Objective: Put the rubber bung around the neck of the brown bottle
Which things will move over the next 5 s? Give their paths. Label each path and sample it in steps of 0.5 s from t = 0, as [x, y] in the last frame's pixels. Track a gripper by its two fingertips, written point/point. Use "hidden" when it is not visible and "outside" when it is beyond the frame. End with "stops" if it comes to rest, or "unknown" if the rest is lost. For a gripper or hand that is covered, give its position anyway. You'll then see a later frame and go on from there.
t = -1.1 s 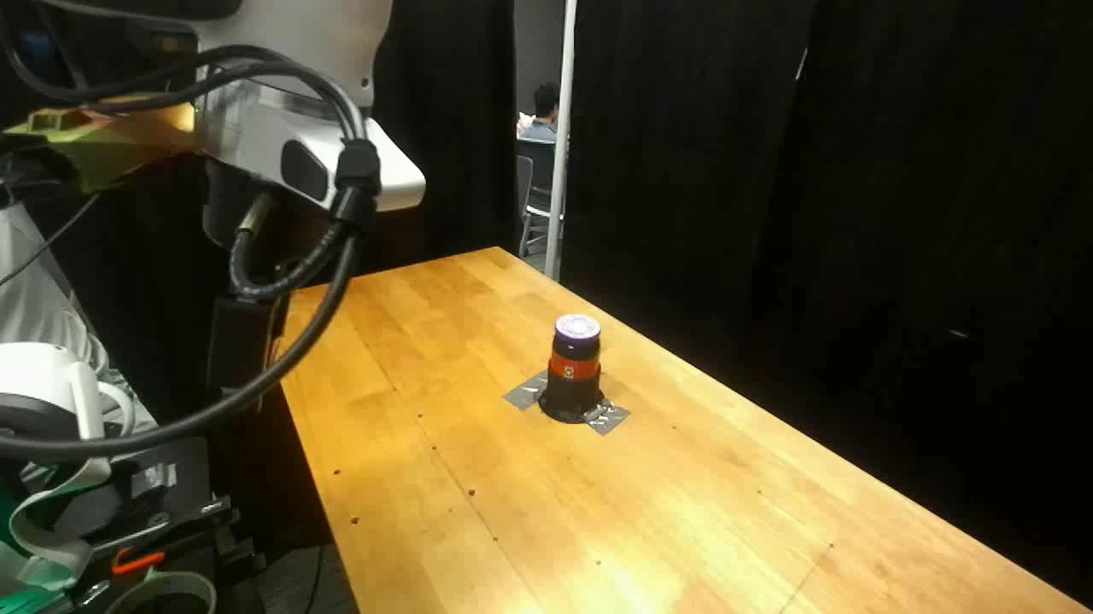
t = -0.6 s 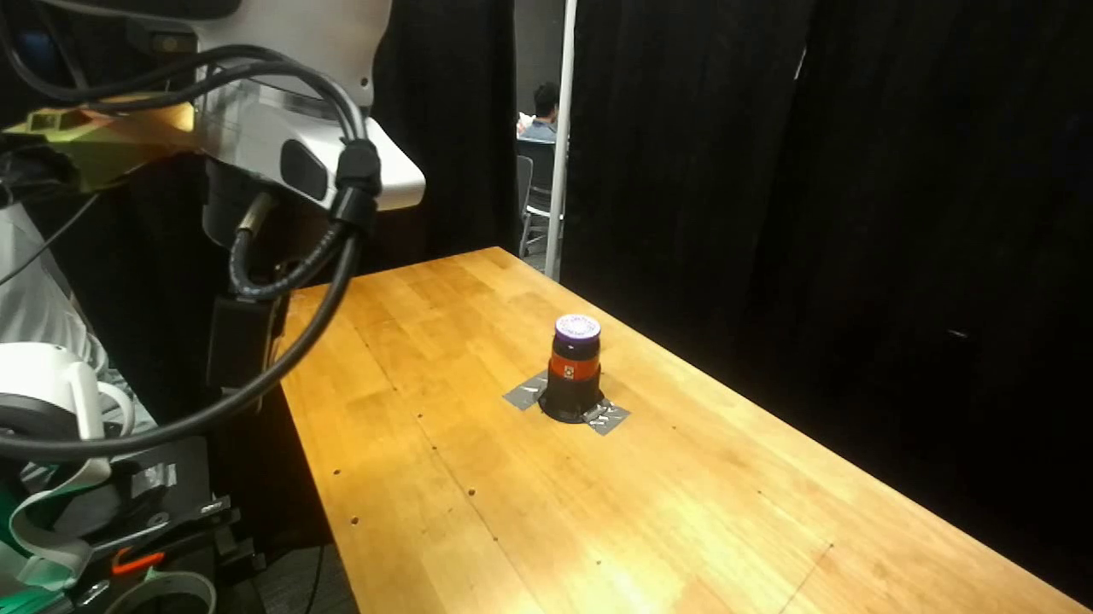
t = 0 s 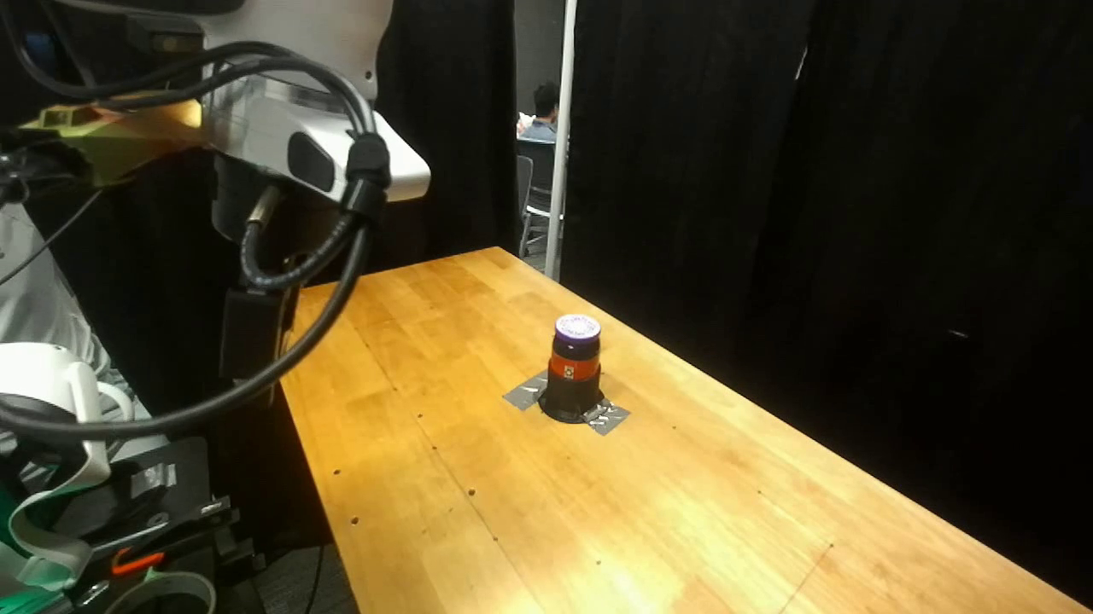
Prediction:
thin rubber band: [273, 380] [413, 330] [543, 292] [564, 308] [585, 325] [595, 342] [591, 349] [579, 351] [562, 358] [554, 362] [565, 358]
gripper: [254, 403]/[278, 334] [445, 304]/[438, 267] [556, 303]/[536, 276] [611, 338]/[590, 311] [611, 351]/[590, 324] [603, 355]/[583, 326] [600, 371]/[580, 341] [585, 370]/[566, 337] [565, 377]/[545, 342] [544, 388]/[529, 360] [530, 389]/[527, 382]

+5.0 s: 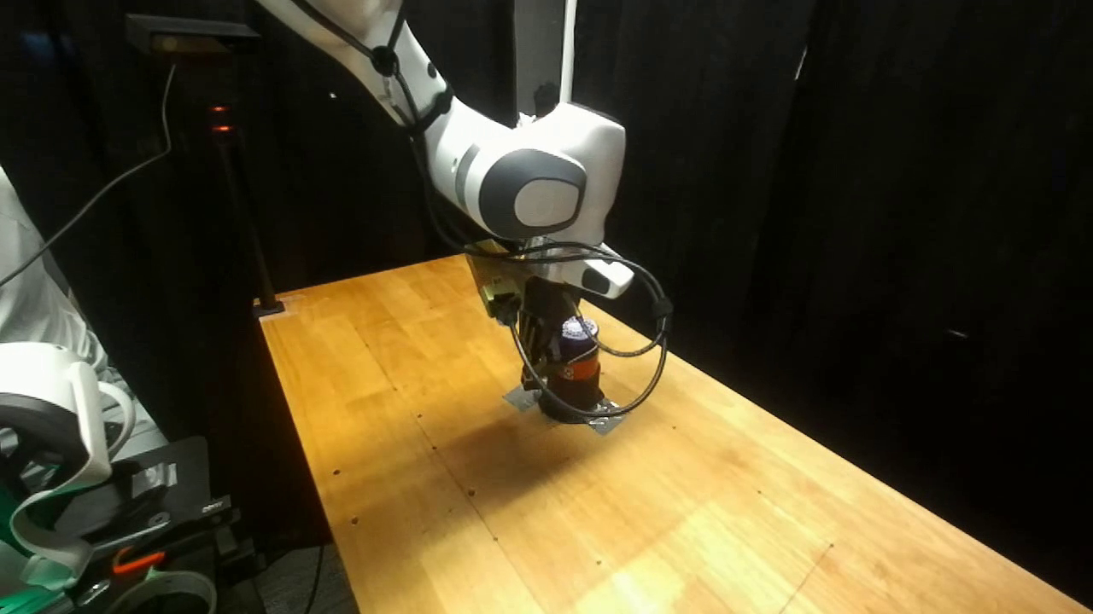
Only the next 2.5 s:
thin rubber band: [565, 358] [570, 361] [570, 354] [572, 348] [574, 341] [576, 338]
gripper: [530, 389]/[527, 382] [542, 388]/[540, 382] [538, 361]/[537, 355] [542, 343]/[541, 336] [552, 345]/[550, 338] [556, 332]/[555, 324]

